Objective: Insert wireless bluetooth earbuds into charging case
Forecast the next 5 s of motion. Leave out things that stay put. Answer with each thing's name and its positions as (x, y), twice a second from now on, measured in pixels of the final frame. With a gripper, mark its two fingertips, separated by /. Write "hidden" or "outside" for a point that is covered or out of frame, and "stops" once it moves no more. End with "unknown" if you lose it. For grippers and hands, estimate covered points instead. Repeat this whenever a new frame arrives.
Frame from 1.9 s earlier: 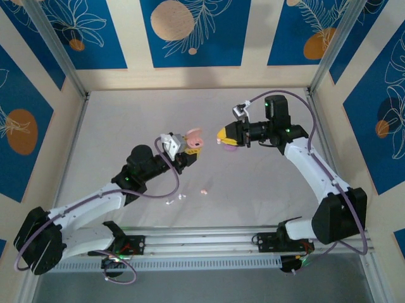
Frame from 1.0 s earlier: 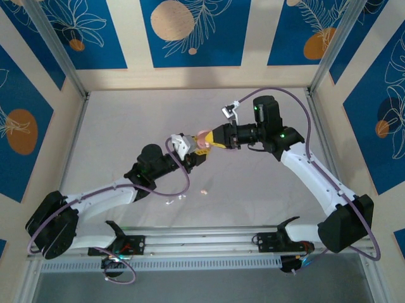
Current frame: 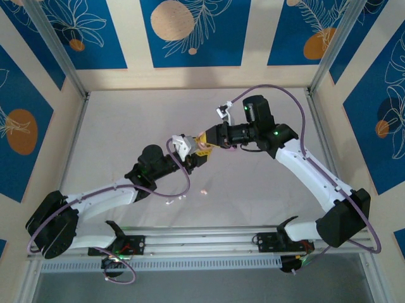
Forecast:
pink charging case: (204, 141) (204, 141) (204, 141) (201, 137) (191, 131) (182, 129) (179, 129) stops
pink earbud: (202, 143) (202, 144) (202, 144) (199, 141) (189, 135) (180, 134) (176, 134) stops
robot's left gripper: (206, 141)/(211, 148) (206, 141)/(211, 148) (206, 141)/(211, 148) (204, 139)/(208, 145) (188, 130)/(194, 136) (182, 130)/(188, 135) (176, 129)/(183, 135) stops
robot's right gripper: (203, 134)/(206, 135) (205, 135)/(208, 136) (204, 134)/(209, 136) (213, 129)/(219, 130) (232, 145)/(239, 148) (209, 175)/(218, 176) (203, 184)/(212, 180) (204, 188)/(212, 183) (205, 188)/(210, 184) (213, 181)/(218, 179) (214, 180)/(223, 179)

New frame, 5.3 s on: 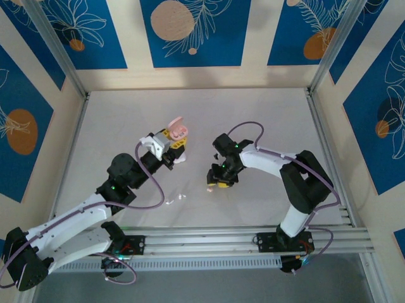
pink charging case: (178, 129) (178, 129) (178, 129) (179, 130) (180, 130) (180, 130) (180, 130) (185, 134) (195, 140) (202, 146) (203, 146)
pink earbud: (176, 134) (176, 134) (176, 134) (177, 134) (177, 134) (177, 134) (177, 134) (183, 138) (193, 144) (199, 150) (201, 150)
pink earbud: (209, 190) (209, 190) (209, 190) (207, 190) (205, 190) (205, 190) (205, 190) (211, 178) (221, 159) (220, 150) (215, 151)
robot's left gripper: (176, 130)/(183, 135) (176, 130)/(183, 135) (176, 130)/(183, 135) (178, 130)/(185, 136) (178, 130)/(184, 136) (177, 130)/(184, 136) (177, 130)/(184, 136) (183, 134)/(190, 139) (194, 141)/(199, 147) (201, 147)/(206, 154) (202, 146)/(207, 153)
robot's right gripper: (214, 180)/(223, 181) (212, 184)/(219, 186) (211, 184)/(217, 186) (209, 184)/(214, 185) (207, 182)/(212, 183) (207, 183)/(212, 183) (207, 183)/(211, 184) (215, 170)/(219, 171) (227, 148)/(231, 149) (226, 141)/(230, 142) (221, 141)/(225, 141)

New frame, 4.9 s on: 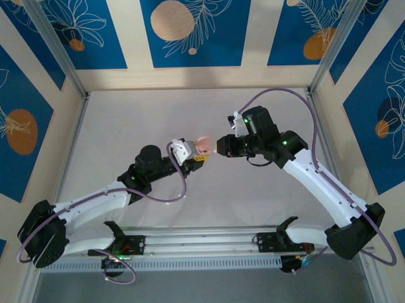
pink charging case: (203, 146) (204, 146) (204, 147) (204, 148) (204, 148) (204, 148) (204, 147) (206, 147) (209, 148) (212, 148) (213, 149)
robot's left gripper: (202, 146)/(207, 153) (203, 147)/(207, 154) (203, 148)/(207, 154) (203, 148)/(207, 155) (203, 149)/(207, 156) (203, 148)/(207, 155) (203, 148)/(207, 155) (203, 148)/(208, 154) (207, 147)/(210, 154) (213, 148)/(216, 155) (213, 147)/(216, 155)
robot's right gripper: (222, 142)/(225, 142) (219, 138)/(223, 138) (216, 140)/(220, 140) (214, 141)/(218, 141) (214, 142)/(218, 141) (212, 142)/(217, 142) (211, 142)/(217, 141) (212, 142)/(218, 140) (234, 129)/(241, 131) (224, 125)/(231, 130) (218, 129)/(225, 134)

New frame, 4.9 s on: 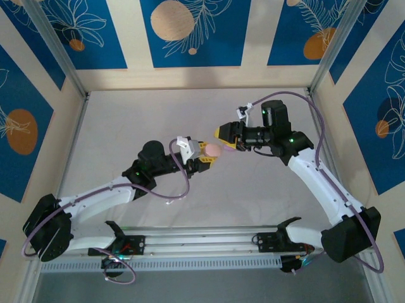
robot's left gripper: (213, 148)/(216, 155) (213, 144)/(216, 152) (213, 142)/(217, 149) (213, 141)/(216, 148) (208, 140)/(215, 151) (190, 131)/(201, 142) (180, 133)/(194, 144) (176, 135)/(190, 145) (175, 137)/(189, 146) (160, 134)/(176, 140) (136, 131)/(154, 135)
robot's right gripper: (218, 129)/(225, 134) (216, 134)/(222, 139) (213, 136)/(215, 141) (212, 138)/(214, 141) (216, 135)/(217, 138) (224, 142)/(226, 145) (218, 151)/(221, 155) (211, 141)/(214, 144) (214, 142)/(223, 147) (194, 136)/(207, 137) (175, 152)/(193, 145)

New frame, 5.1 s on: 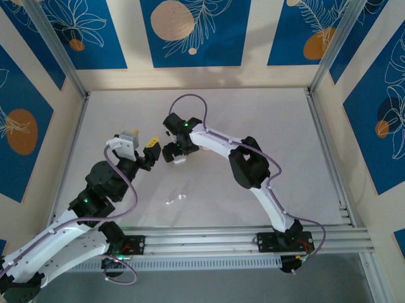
white charging case: (179, 157) (180, 157) (198, 170) (218, 186) (218, 188) (216, 189) (216, 189) (215, 191) hidden (211, 160) (212, 157)
robot's left gripper: (136, 132)/(154, 136) (136, 133)/(153, 137) (139, 133)/(157, 137) (150, 133)/(167, 137) (151, 133)/(168, 137) (154, 133)/(170, 137) (155, 133)/(172, 138) (155, 133)/(172, 138) (157, 134)/(173, 138) (174, 135)/(188, 142) (201, 142)/(208, 151)
robot's right gripper: (174, 153)/(191, 146) (178, 155)/(190, 149) (193, 164)/(204, 159) (217, 181)/(230, 180) (210, 186)/(226, 187) (213, 181)/(230, 178) (212, 186)/(226, 179) (212, 189)/(224, 182) (214, 186)/(222, 181) (213, 160)/(221, 153) (213, 156)/(218, 146)

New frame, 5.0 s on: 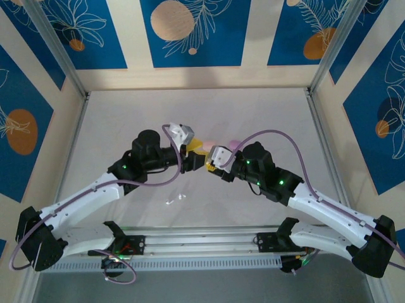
robot's left gripper: (202, 143)/(209, 152) (206, 148)/(210, 153) (208, 147)/(213, 153) (209, 147)/(213, 152) (210, 150)/(212, 152) (211, 150)/(213, 152) (213, 148)/(214, 151) (213, 148)/(215, 153) (213, 151)/(215, 156) stops
robot's right gripper: (213, 156)/(218, 146) (212, 153)/(218, 144) (213, 151)/(219, 142) (213, 149)/(219, 140) (214, 149)/(220, 140) (216, 150)/(224, 138) (218, 149)/(226, 136) stops

